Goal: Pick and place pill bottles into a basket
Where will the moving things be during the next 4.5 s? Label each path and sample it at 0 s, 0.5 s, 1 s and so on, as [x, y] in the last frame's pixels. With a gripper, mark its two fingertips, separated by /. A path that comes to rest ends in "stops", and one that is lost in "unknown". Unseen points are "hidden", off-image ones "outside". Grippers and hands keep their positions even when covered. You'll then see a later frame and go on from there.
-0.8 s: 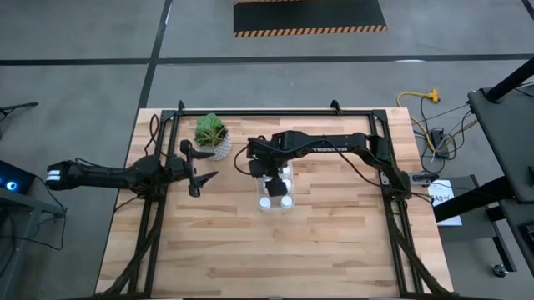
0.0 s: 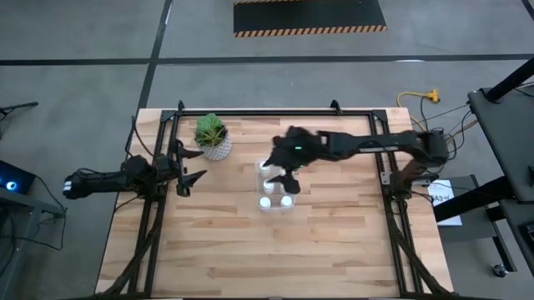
robot's left gripper: [204, 153]/[207, 169] [205, 154]/[207, 169] [208, 156]/[211, 172] [212, 158]/[214, 174] [214, 160]/[216, 175] [214, 160]/[217, 176] [216, 164]/[218, 178] [217, 174]/[216, 189] stops
robot's right gripper: [266, 183]/[263, 169] [294, 170]/[293, 155] [309, 172]/[308, 157] [334, 170]/[331, 155] [351, 177]/[347, 162] [339, 186]/[337, 171] stops

